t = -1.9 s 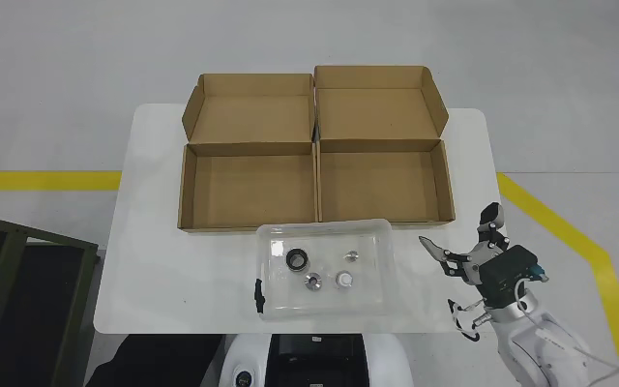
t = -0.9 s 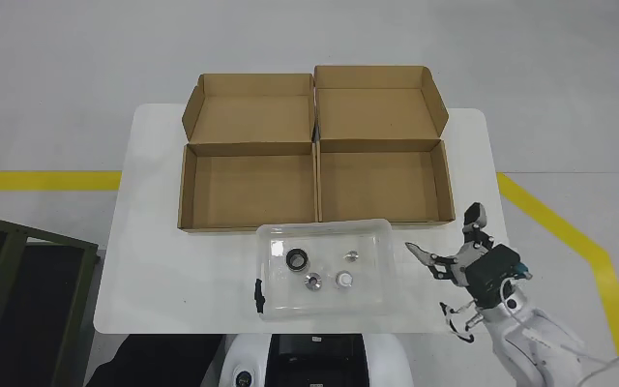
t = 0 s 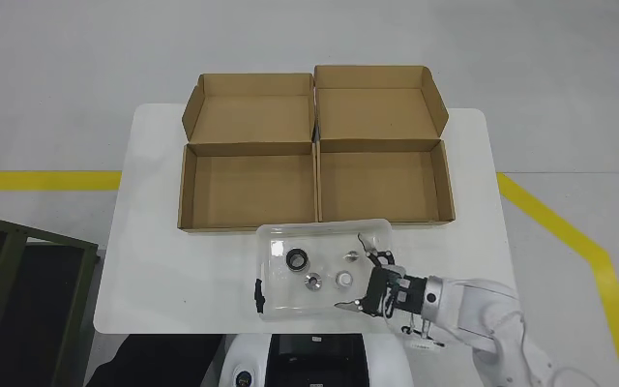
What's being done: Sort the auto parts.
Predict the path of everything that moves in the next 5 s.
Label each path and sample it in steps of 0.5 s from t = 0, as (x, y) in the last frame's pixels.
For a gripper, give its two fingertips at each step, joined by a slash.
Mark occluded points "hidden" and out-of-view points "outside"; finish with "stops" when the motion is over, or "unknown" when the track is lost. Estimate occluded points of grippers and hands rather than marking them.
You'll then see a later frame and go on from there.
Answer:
white spray bottle: (344, 280) (344, 280) (344, 280) (341, 275) (332, 262) (322, 243) (326, 218) (341, 200) (327, 205) (335, 202) (341, 191)
robot's right gripper: (336, 307)/(355, 237) (336, 311)/(352, 244) (332, 289)/(339, 258) (333, 285)/(338, 265) (328, 276)/(333, 254) (314, 252)/(323, 225) (319, 228)/(331, 195) (340, 214)/(353, 178) (322, 214)/(334, 186) (326, 205)/(337, 185) (332, 189)/(343, 173)

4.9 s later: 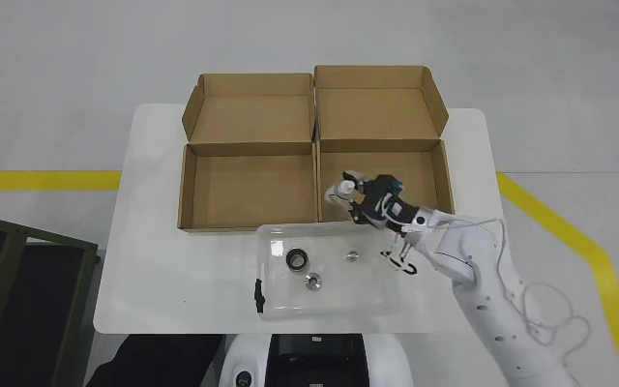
robot's right gripper: (331, 193)/(342, 176) (335, 181)/(346, 167) (335, 184)/(345, 170) (329, 199)/(359, 157) (326, 233)/(354, 166) (328, 287)/(343, 213) (342, 293)/(355, 227) (347, 292)/(359, 233) (347, 274)/(354, 240) (348, 268)/(353, 244) (344, 260)/(346, 251)

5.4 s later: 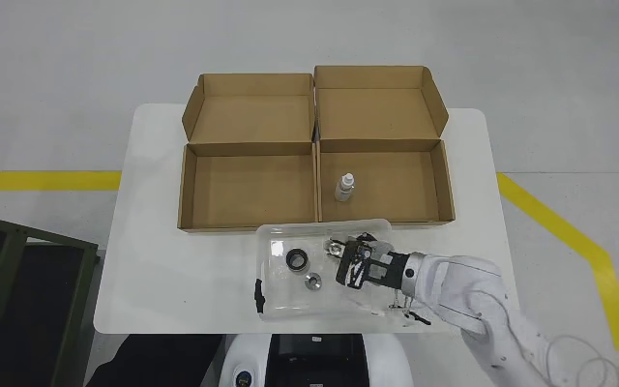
small metal part with beige base: (335, 249) (321, 224) (321, 213) (333, 208) (350, 203) (368, 198) (376, 191) (373, 186) (371, 187) (369, 189) (368, 191)
robot's right gripper: (329, 251)/(332, 241) (313, 225)/(318, 212) (315, 215)/(323, 200) (318, 216)/(326, 200) (313, 217)/(319, 205) (357, 202)/(363, 193) (370, 190)/(375, 183) (367, 187)/(371, 180) (366, 187)/(370, 181) (363, 192)/(370, 180) (358, 190)/(372, 166)

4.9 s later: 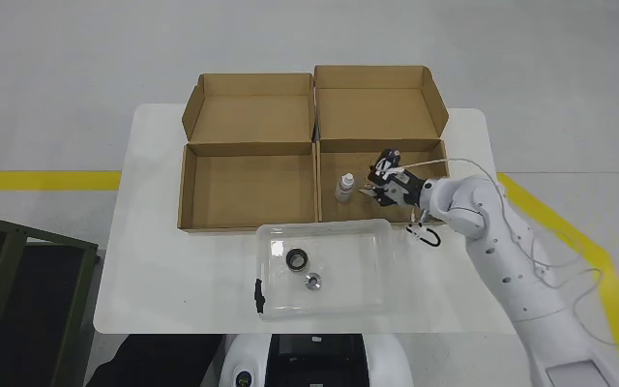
silver metal bushing: (312, 282) (312, 282) (312, 282) (312, 282) (312, 282) (312, 282) hidden hidden hidden (297, 273) (288, 256)
robot's right gripper: (358, 192)/(372, 169) (350, 200)/(365, 170) (319, 259)/(329, 220) (320, 291)/(325, 247) (317, 298)/(320, 257) (313, 296)/(315, 264) (310, 294)/(312, 265) (307, 291)/(308, 272) (306, 286)/(307, 265) (287, 289)/(290, 264) (279, 266)/(285, 238)

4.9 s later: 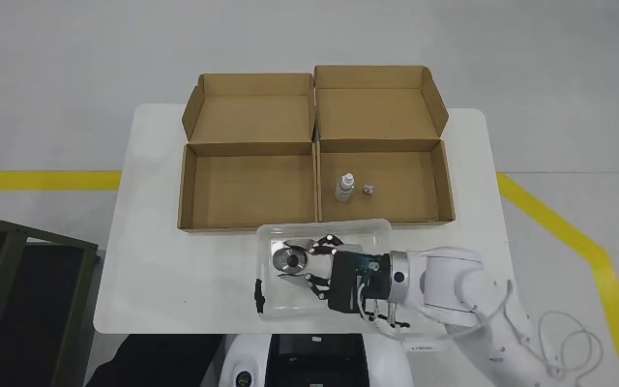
silver metal bushing: (288, 260) (287, 241) (304, 223) (309, 206) (288, 215) (283, 210) (286, 201) hidden hidden hidden hidden
robot's right gripper: (280, 272)/(285, 244) (278, 255)/(287, 222) (294, 237)/(305, 200) (298, 220)/(311, 184) (275, 226)/(284, 200) (274, 216)/(282, 195) (277, 205)/(285, 187) (280, 198)/(287, 181) (281, 202)/(288, 185) (281, 206)/(287, 190) (278, 208)/(287, 184)

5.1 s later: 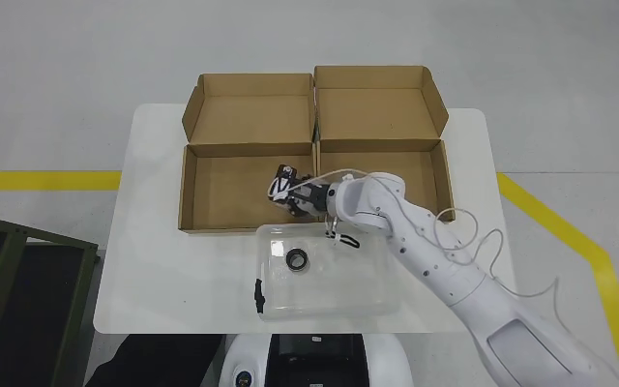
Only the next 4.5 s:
dark hollow metal cylinder: (297, 259) (297, 259) (297, 259) (297, 259) (297, 259) (296, 259) (293, 258) (291, 253) (293, 231) (295, 208)
robot's right gripper: (276, 205)/(285, 180) (260, 213)/(268, 180) (276, 266)/(280, 228) (295, 283)/(298, 241) (299, 285)/(304, 236) (293, 281)/(298, 235) (287, 270)/(290, 245) (282, 268)/(286, 239) (273, 256)/(281, 220) (285, 227)/(297, 182)

